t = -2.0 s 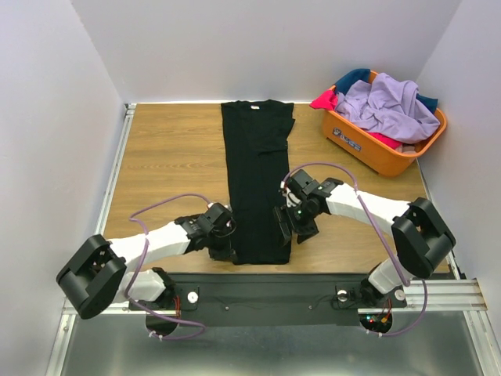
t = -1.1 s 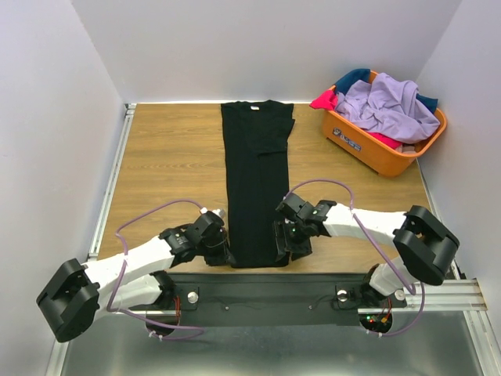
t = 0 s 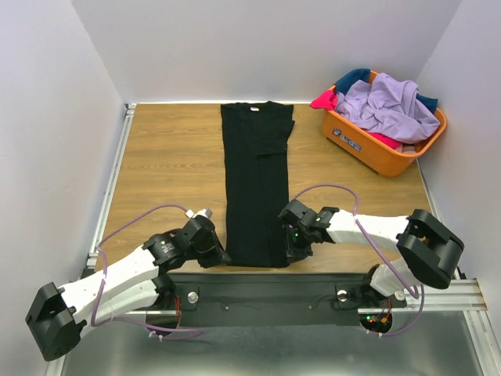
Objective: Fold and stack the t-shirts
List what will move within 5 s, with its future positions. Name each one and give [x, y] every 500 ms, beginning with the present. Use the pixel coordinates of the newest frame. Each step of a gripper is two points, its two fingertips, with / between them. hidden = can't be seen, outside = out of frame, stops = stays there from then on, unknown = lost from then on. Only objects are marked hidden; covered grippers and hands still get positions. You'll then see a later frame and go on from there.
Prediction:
black t-shirt: [257, 183] [258, 185] [258, 185] [258, 185] [257, 183] [257, 177] [257, 165] [259, 155] [260, 152] stops
robot's left gripper: [229, 259]/[230, 259] [220, 263]/[236, 256] [225, 262]/[241, 256] [230, 263]/[239, 260] [233, 262]/[234, 262] [239, 246]/[239, 245] [237, 208]/[238, 208] [242, 169]/[243, 169] [242, 160]/[243, 159] [237, 160]/[240, 158] [229, 152]/[248, 141]
robot's right gripper: [287, 261]/[287, 261] [289, 262]/[290, 262] [290, 262]/[290, 262] [290, 262]/[290, 262] [292, 260]/[292, 260] [284, 238]/[284, 238] [286, 203]/[286, 203] [288, 169]/[288, 169] [288, 153]/[288, 153] [286, 153]/[291, 154] [286, 141]/[304, 146]

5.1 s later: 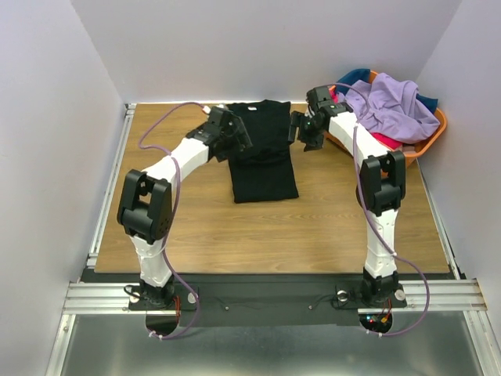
black t-shirt: [261, 151] [261, 151] [260, 155] [261, 171] [262, 187] [262, 195] stops
robot's left gripper: [234, 155]/[253, 146] [261, 178]/[282, 176] [262, 191]/[283, 193] [264, 210]/[286, 214] [272, 232]/[295, 239] [247, 227]/[273, 230] [223, 252]/[245, 245] [221, 260]/[241, 251] [221, 261]/[242, 252] [224, 261]/[245, 253] [226, 257]/[246, 249]
robot's right gripper: [285, 145]/[302, 150] [279, 168]/[297, 172] [276, 167]/[294, 170] [264, 185]/[282, 186] [262, 154]/[280, 156] [278, 172]/[298, 174] [289, 228]/[309, 231] [284, 240]/[302, 244] [288, 245]/[303, 249] [295, 249]/[299, 250] [295, 249]/[298, 249]

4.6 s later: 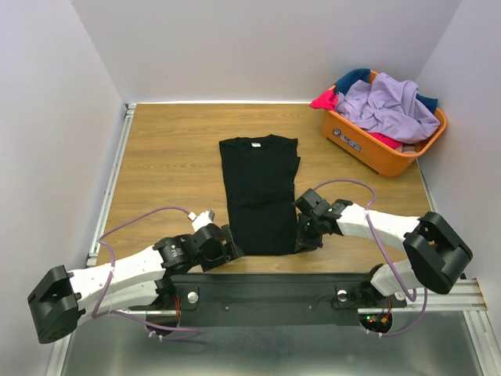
black t-shirt: [261, 195] [261, 195] [261, 195] [261, 195] [258, 202] [257, 210] [257, 202] [252, 187] [247, 175] [244, 181] [251, 219]
robot's left gripper: [223, 261]/[243, 252] [229, 255]/[247, 249] [235, 254]/[239, 253] [237, 251]/[237, 251] [242, 255]/[242, 255] [247, 261]/[247, 261] [241, 229]/[241, 229] [232, 204]/[232, 204] [230, 188]/[230, 188] [224, 215]/[224, 215] [221, 243]/[221, 243]
robot's right gripper: [295, 249]/[299, 250] [294, 248]/[298, 249] [294, 249]/[297, 249] [296, 245]/[296, 245] [297, 243]/[298, 243] [295, 240]/[295, 240] [282, 205]/[283, 205] [272, 175]/[272, 175] [265, 160]/[265, 160] [279, 208]/[279, 208] [276, 255]/[276, 255]

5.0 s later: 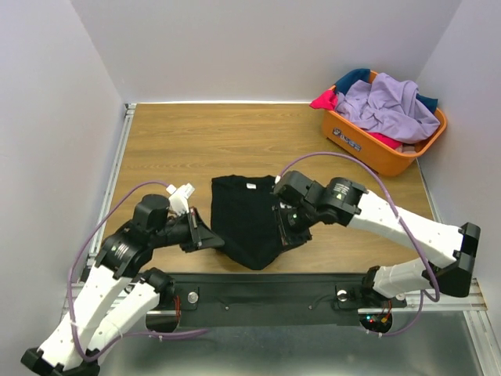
black t-shirt: [250, 219] [253, 220] [255, 218] [257, 211] [258, 202] [259, 192] [260, 189] stops
robot's left gripper: [222, 242]/[222, 242] [220, 236]/[220, 236] [224, 213]/[224, 213] [221, 197]/[221, 197] [223, 178]/[223, 178] [212, 155]/[232, 146] [205, 168]/[224, 159] [212, 186]/[230, 177] [215, 196]/[233, 186] [222, 194]/[238, 186] [236, 190]/[252, 185]
robot's right gripper: [276, 254]/[276, 253] [279, 243]/[280, 243] [287, 205]/[287, 205] [285, 180]/[285, 180] [285, 171]/[285, 171] [280, 150]/[297, 155] [289, 153]/[306, 156] [292, 180]/[305, 181] [295, 192]/[307, 193] [294, 192]/[306, 193] [289, 194]/[300, 194]

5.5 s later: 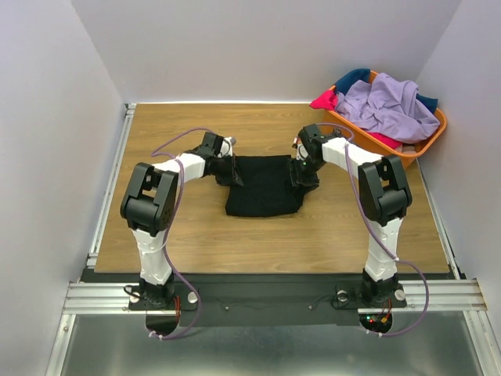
black t-shirt: [264, 186] [228, 168] [193, 149] [175, 142] [168, 137] [167, 134] [168, 132] [168, 131] [168, 131] [166, 133] [165, 134]
robot's left gripper: [242, 184]/[242, 184] [199, 156]/[200, 156] [165, 141]/[166, 141] [150, 137]/[152, 136] [144, 135]/[146, 134] [143, 133]/[145, 133] [145, 129]/[146, 128] [134, 133]/[155, 123] [133, 124]/[157, 115] [193, 141]/[219, 135] [190, 150]/[216, 140]
robot's right gripper: [287, 194]/[299, 195] [288, 192]/[304, 192] [288, 191]/[305, 191] [285, 192]/[302, 192] [284, 190]/[300, 191] [283, 188]/[299, 189] [283, 186]/[299, 187] [282, 184]/[300, 185] [280, 178]/[299, 178] [286, 171]/[307, 171] [292, 173]/[313, 174]

